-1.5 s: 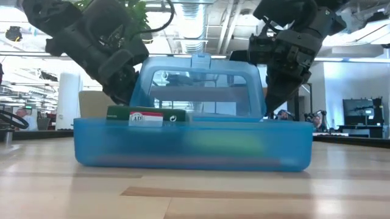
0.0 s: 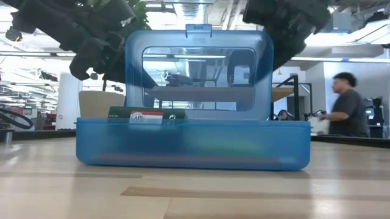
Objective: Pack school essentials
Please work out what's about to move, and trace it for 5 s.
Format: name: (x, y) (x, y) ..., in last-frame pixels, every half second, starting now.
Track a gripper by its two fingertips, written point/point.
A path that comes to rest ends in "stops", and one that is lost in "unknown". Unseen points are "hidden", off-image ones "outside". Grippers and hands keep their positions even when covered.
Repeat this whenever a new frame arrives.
translucent blue pencil box: (195, 105) (195, 104) (194, 125) (193, 134) (186, 136) (190, 135) stops
robot's left gripper: (155, 85)/(154, 86) (148, 65)/(147, 65) (131, 55)/(128, 53) (132, 76)/(128, 73) (126, 99)/(121, 98) outside outside outside outside (87, 6)/(87, 6) (85, 20)/(85, 20)
robot's right gripper: (251, 83)/(250, 84) (232, 42)/(232, 43) (215, 97)/(214, 97) (202, 67)/(201, 68) (186, 119)/(185, 120) (199, 17)/(198, 20) outside outside (291, 6)/(291, 7) (303, 22)/(302, 23) (305, 39)/(305, 40)

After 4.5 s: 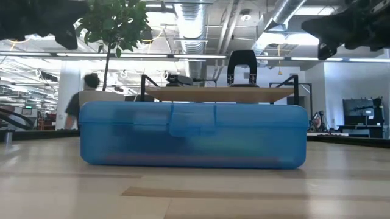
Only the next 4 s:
robot's left gripper: (87, 6)/(87, 6) (85, 20)/(85, 20) (82, 31)/(82, 31) stops
robot's right gripper: (303, 22)/(302, 23) (305, 39)/(305, 40) (302, 63)/(301, 64) (303, 71)/(303, 71) (305, 78)/(304, 78) stops

